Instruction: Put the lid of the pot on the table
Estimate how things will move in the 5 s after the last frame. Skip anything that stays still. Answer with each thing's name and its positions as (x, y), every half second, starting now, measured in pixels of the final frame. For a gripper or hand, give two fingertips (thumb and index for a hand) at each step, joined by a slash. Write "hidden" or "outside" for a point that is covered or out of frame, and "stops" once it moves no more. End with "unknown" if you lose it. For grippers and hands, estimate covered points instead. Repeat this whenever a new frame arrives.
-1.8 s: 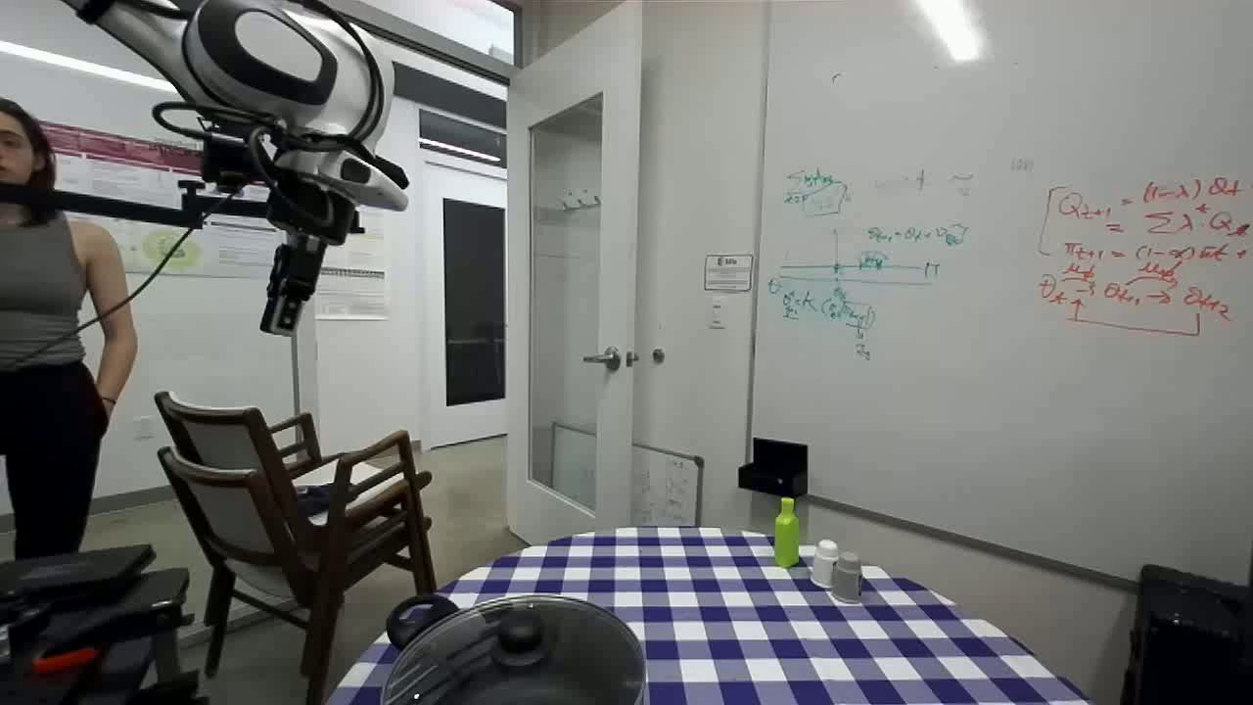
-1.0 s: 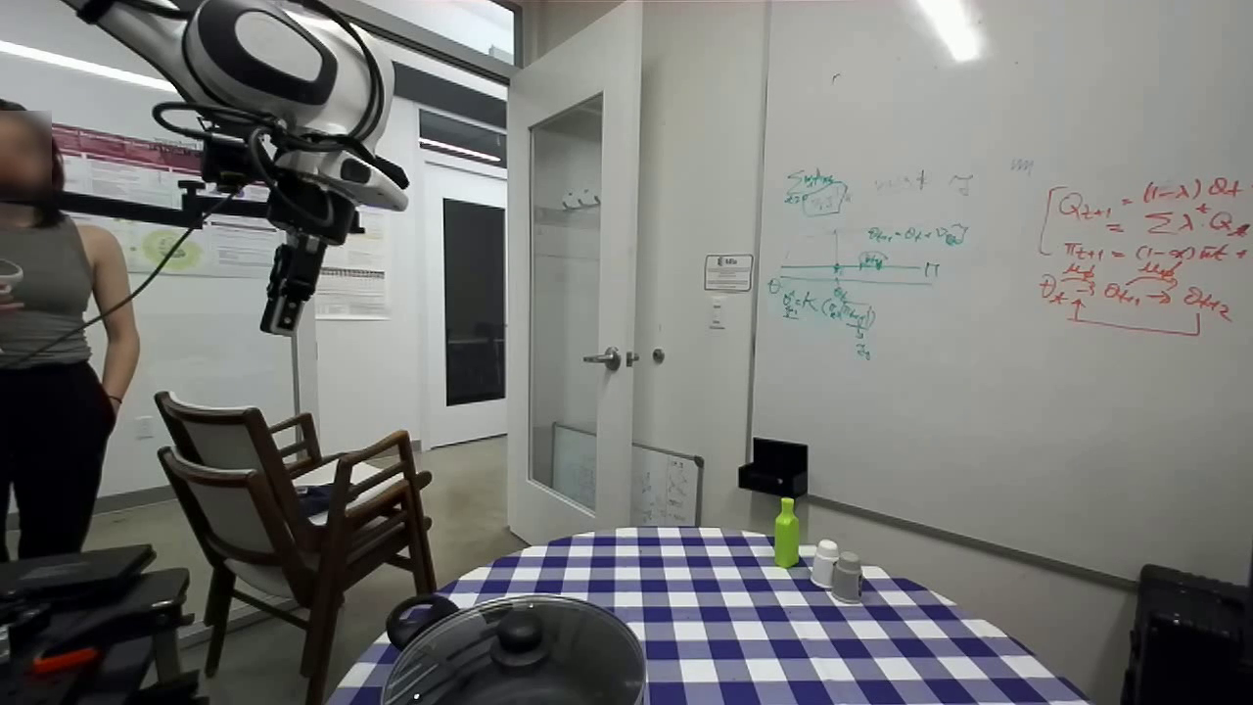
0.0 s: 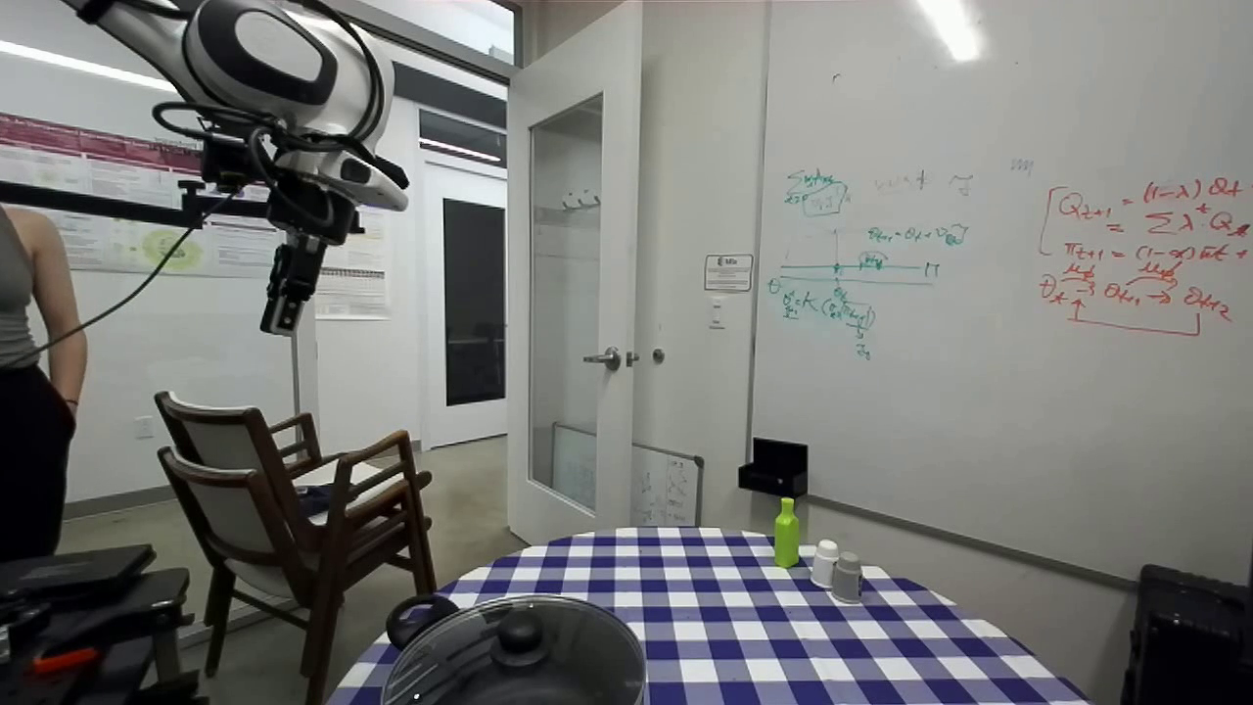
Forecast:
gripper: (285, 334)/(274, 334) (320, 333)/(313, 327) (451, 340)/(433, 324) (556, 392)/(536, 371) (577, 481)/(550, 459) (568, 563)/(540, 532) (567, 593)/(539, 560) (552, 610)/(526, 574) (536, 644)/(516, 603) (516, 648)/(503, 603) (510, 649)/(501, 601)

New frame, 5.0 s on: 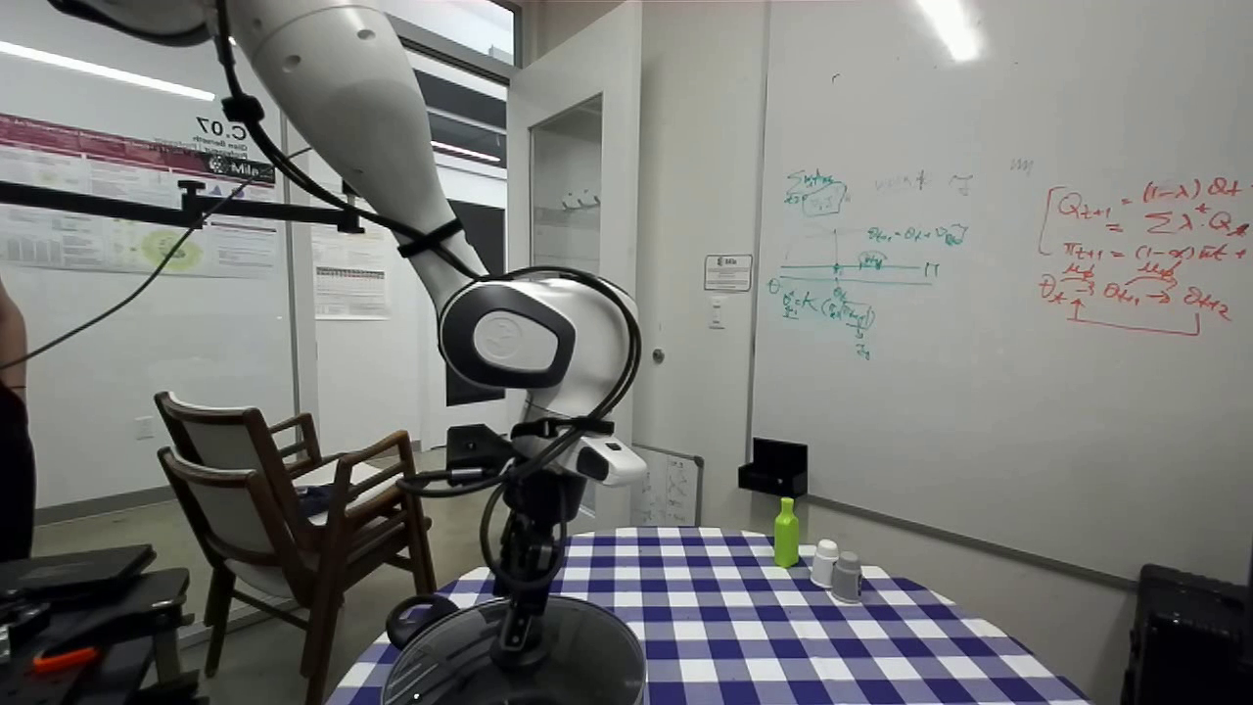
glass pot lid with black knob: (515, 662) (515, 662) (515, 662) (515, 662) (515, 662) (515, 661) (521, 652) (525, 630) (489, 570) (449, 534) (466, 524)
human hand with controller: outside outside outside outside outside outside outside outside (84, 392)/(98, 398) (96, 395)/(112, 402) (111, 415)/(129, 423)
gripper: (510, 649)/(501, 601) (521, 648)/(512, 600) (531, 646)/(521, 598) (532, 651)/(522, 602) (515, 670)/(508, 619) (510, 661)/(506, 631) (510, 659)/(506, 631) (524, 611)/(516, 590) (496, 544)/(483, 532) (437, 513)/(425, 504) (466, 502)/(456, 493)

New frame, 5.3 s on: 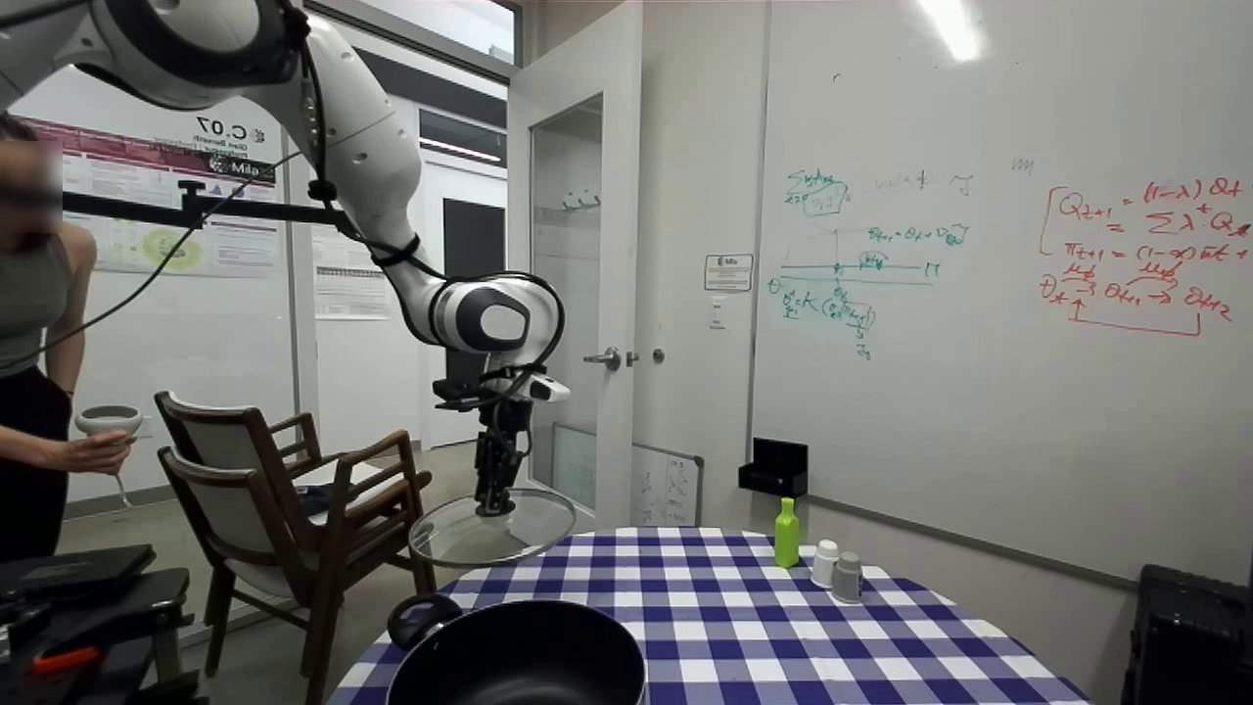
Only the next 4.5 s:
glass pot lid with black knob: (493, 527) (525, 562) (537, 588) (540, 606) (533, 604) stops
human hand with controller: (116, 433)/(135, 441) (97, 466)/(117, 470) (72, 488)/(94, 490) (66, 492)/(88, 497) (70, 485)/(88, 491) (32, 442)/(51, 444) outside outside outside outside
gripper: (492, 512)/(482, 502) (524, 547)/(515, 536) (536, 578)/(528, 566) (535, 601)/(530, 587) (522, 601)/(518, 586) (521, 594)/(515, 571) (527, 537)/(519, 514) (487, 455)/(484, 437) (412, 378)/(406, 364) (387, 369)/(379, 355)

